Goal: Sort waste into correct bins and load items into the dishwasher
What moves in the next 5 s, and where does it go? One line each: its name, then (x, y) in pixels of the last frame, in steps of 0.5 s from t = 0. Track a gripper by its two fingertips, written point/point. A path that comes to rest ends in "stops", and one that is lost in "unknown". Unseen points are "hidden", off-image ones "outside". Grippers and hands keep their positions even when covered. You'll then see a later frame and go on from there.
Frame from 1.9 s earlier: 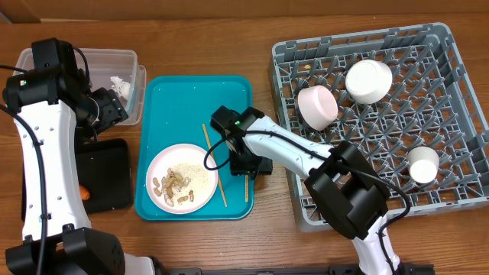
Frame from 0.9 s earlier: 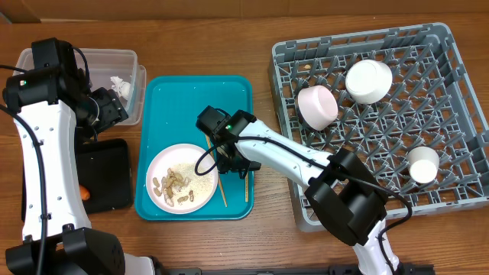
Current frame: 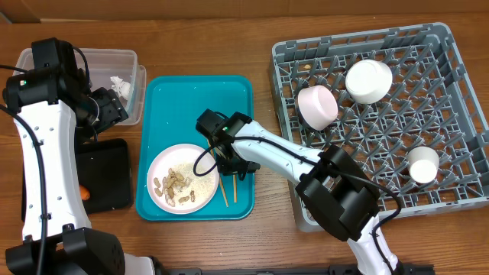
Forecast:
wooden chopstick: (233, 160) (239, 160) (289, 127) (295, 149) (299, 163) (299, 163) hidden hidden hidden (299, 163) hidden
wooden chopstick: (215, 165) (215, 165) (215, 165) (215, 165) (215, 165) (215, 165) (224, 161) (230, 158) stops
robot's right gripper: (234, 171)/(246, 170) (243, 170)/(244, 170) (290, 137)/(290, 137) (300, 159)/(309, 157) (261, 117)/(277, 114) (204, 150)/(219, 143) (213, 150)/(223, 145) (216, 149)/(230, 142) (231, 128)/(246, 123) (223, 168)/(237, 162) (231, 169)/(243, 163)

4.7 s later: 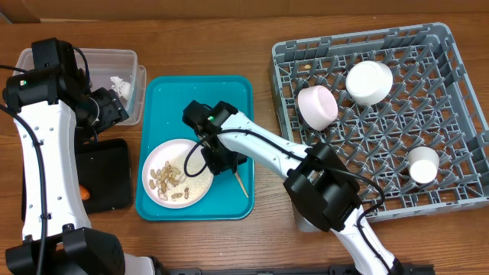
wooden chopstick: (230, 158) (235, 154) (262, 142) (310, 126) (305, 146) stops
pale pink plate: (178, 173) (178, 173) (178, 173) (178, 173) (178, 173) (178, 173) (178, 173) (183, 167) (176, 157) (162, 160) (156, 164)
robot's left gripper: (95, 133)/(123, 117) (95, 133)/(123, 117) (98, 132)/(126, 117) (137, 125)/(166, 116) (166, 136)/(195, 130) (196, 158)/(222, 153) (207, 159)/(231, 151) (214, 159)/(217, 158) (209, 152)/(210, 152) (196, 160)/(196, 160) (190, 163)/(191, 163)
robot's right gripper: (221, 172)/(235, 165) (237, 164)/(238, 163) (253, 142)/(254, 142) (314, 130)/(314, 130) (301, 150)/(311, 147) (323, 125)/(339, 124) (335, 126)/(352, 125) stops

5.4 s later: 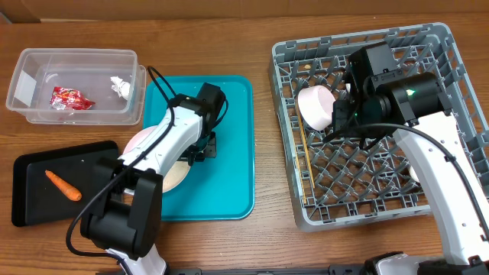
pale pink plate: (156, 159) (146, 153) (133, 150) (113, 153) (100, 154) (101, 151) (102, 146) (102, 142) (114, 138) (182, 121) (221, 140)
robot's left gripper: (191, 158)/(191, 158) (188, 149)/(188, 149) (161, 142)/(161, 142) (123, 138)/(123, 138) (119, 135)/(119, 135) (110, 133)/(110, 133) (106, 130)/(106, 130) (102, 129)/(102, 129) (101, 130)/(101, 130) (208, 116)/(208, 116) (246, 139)/(262, 141)

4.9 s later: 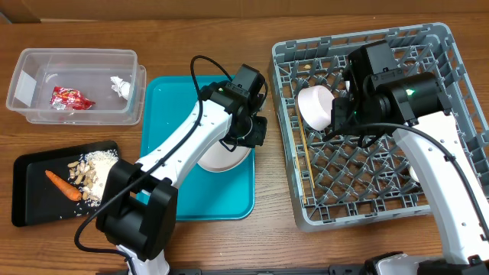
pale pink plate: (221, 140) (224, 142) (225, 145) (226, 147) hidden hidden hidden (450, 63) (448, 63) hidden hidden
robot's left gripper: (253, 141)/(255, 141) (196, 116)/(215, 112) (117, 124)/(137, 112) (116, 124)/(139, 111) stops
robot's right gripper: (334, 125)/(350, 125) (320, 122)/(339, 121) (255, 139)/(270, 134) (255, 142)/(264, 140) (274, 120)/(274, 120) (437, 55)/(437, 55) outside (471, 78)/(472, 78) (468, 78)/(468, 78) (415, 91)/(425, 91) (385, 78)/(414, 86)

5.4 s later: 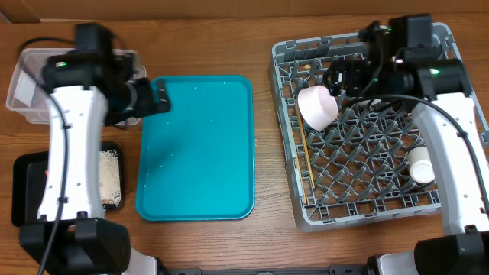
robot's left gripper: (132, 115)/(170, 105) (147, 140)/(188, 137) (138, 164)/(180, 161) (139, 191)/(180, 187) (139, 191)/(180, 188) (139, 192)/(180, 188) (139, 192)/(180, 188) (130, 203)/(172, 198) (127, 162)/(169, 158) (141, 161)/(181, 162) (141, 161)/(181, 162)
robot's right gripper: (323, 82)/(360, 81) (331, 116)/(370, 119) (353, 153)/(395, 152) (354, 172)/(396, 172) (357, 165)/(400, 161) (342, 159)/(382, 151) stops

